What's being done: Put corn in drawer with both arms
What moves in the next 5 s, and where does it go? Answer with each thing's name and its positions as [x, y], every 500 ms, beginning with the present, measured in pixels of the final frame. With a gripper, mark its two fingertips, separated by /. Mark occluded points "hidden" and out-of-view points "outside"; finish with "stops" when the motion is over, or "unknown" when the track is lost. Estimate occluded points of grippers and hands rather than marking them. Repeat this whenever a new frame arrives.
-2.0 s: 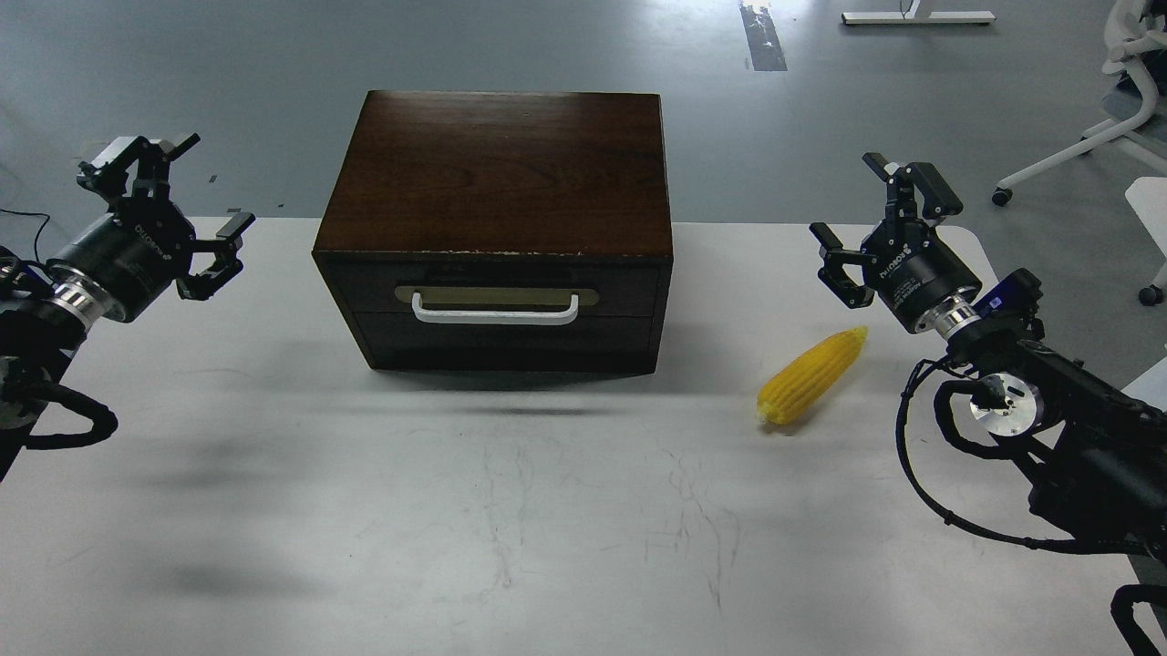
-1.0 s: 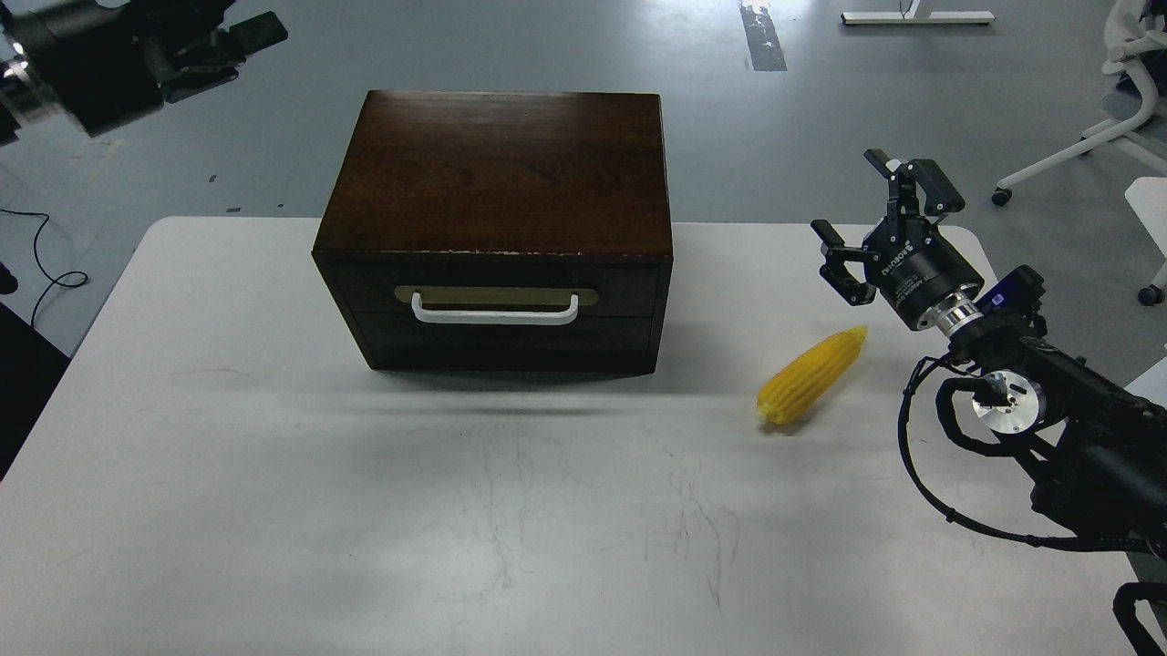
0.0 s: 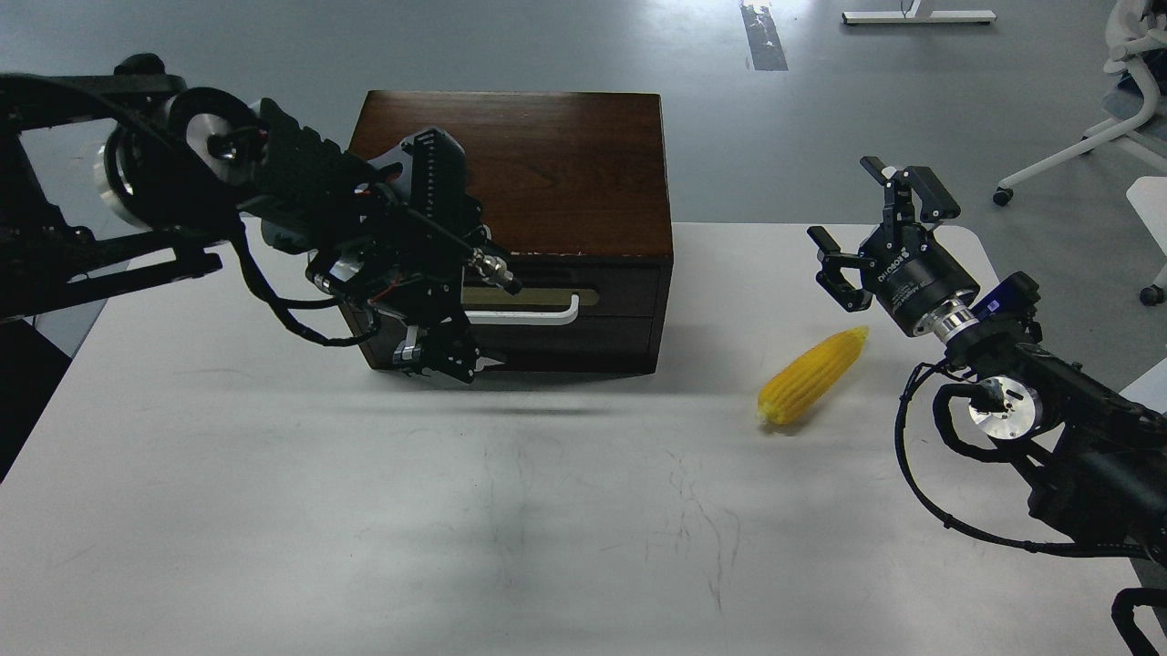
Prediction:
robot's left gripper: [507, 336]/[503, 242] [461, 374]/[468, 288] [444, 376]/[454, 293] [444, 381]/[458, 299] [466, 379]/[483, 297] [481, 379]/[499, 297] [485, 378]/[503, 298] [485, 386]/[503, 306] [485, 392]/[504, 312] [486, 410]/[508, 330] [485, 446]/[511, 364]

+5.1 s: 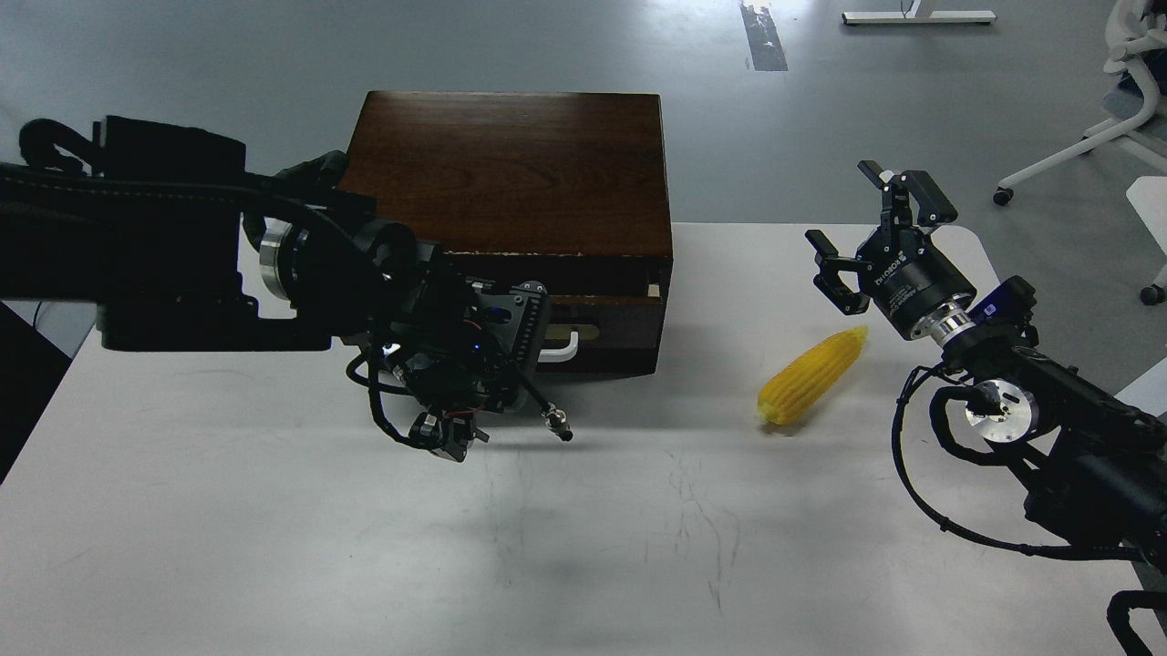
wooden drawer with white handle: [490, 308] [489, 326] [489, 328] stops
robot's left gripper: [483, 452]/[510, 370] [478, 498]/[508, 411] [480, 500]/[508, 413] [473, 478]/[498, 390] [479, 460]/[501, 371] [510, 442]/[513, 343] [500, 97]/[456, 109] [340, 31]/[358, 122] outside/[272, 62] outside/[272, 71] outside/[268, 70]
robot's right gripper: [864, 166]/[814, 229] [864, 165]/[813, 229] [864, 165]/[813, 229] [863, 167]/[812, 230] [864, 167]/[813, 230] [865, 164]/[814, 228] [872, 161]/[821, 225] [897, 145]/[850, 213] [856, 156]/[870, 215] [845, 295]/[895, 314] [846, 339]/[902, 358]

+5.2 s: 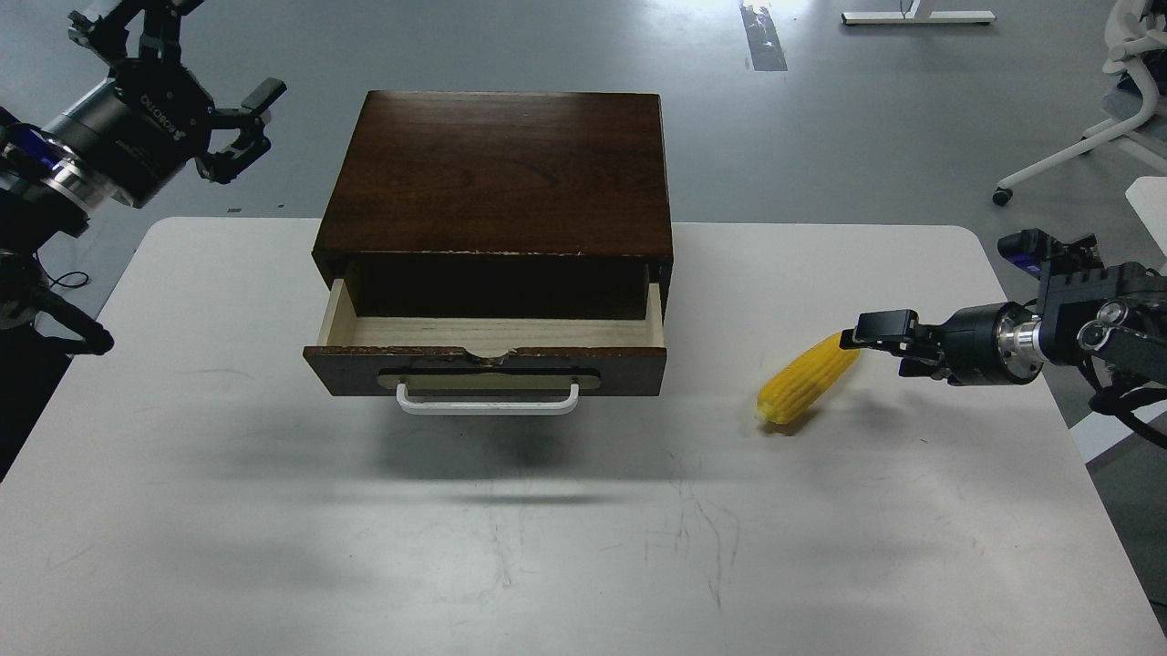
yellow corn cob: [811, 377] [811, 377] [809, 375] [795, 343] [719, 232] [626, 164] [566, 214] [506, 264] [497, 286] [509, 292] [519, 300]
robot's left gripper: outside/[267, 68] outside/[265, 67] outside/[261, 64] outside/[256, 62] outside/[249, 51] outside/[246, 48] outside/[228, 44] outside/[219, 42] outside/[212, 42] stops
robot's right gripper: [849, 340]/[903, 368] [824, 350]/[878, 377] [801, 376]/[810, 380] [803, 363]/[803, 363] [769, 210]/[769, 210] [640, 180]/[640, 180] [532, 218]/[532, 218] [532, 265]/[532, 265] [533, 297]/[533, 297] [551, 320]/[548, 283] [550, 329]/[546, 274]

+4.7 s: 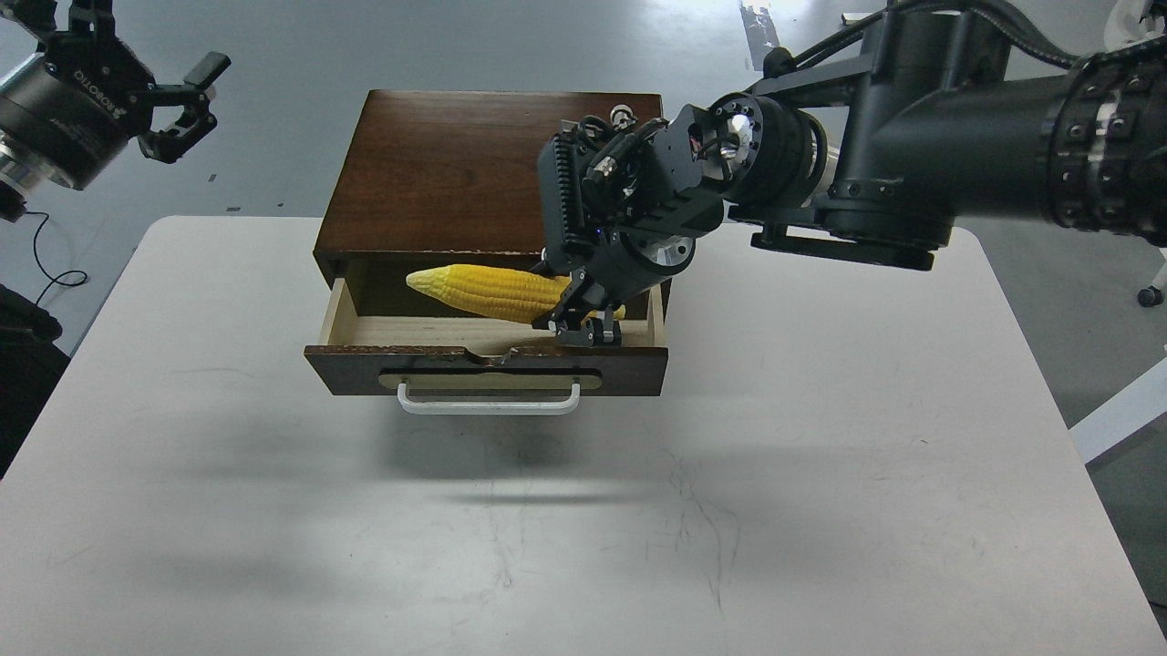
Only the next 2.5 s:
yellow corn cob: [514, 295] [524, 306] [535, 321] [543, 333] stops
robot's left gripper: outside/[210, 41] outside/[205, 40] outside/[202, 40] outside/[209, 57] [149, 20]/[221, 108] [159, 17]/[234, 103]
robot's right gripper: [552, 327]/[548, 276] [547, 327]/[543, 271] [482, 262]/[506, 176] outside/[608, 18] [785, 47]/[762, 123] [792, 131]/[752, 203]

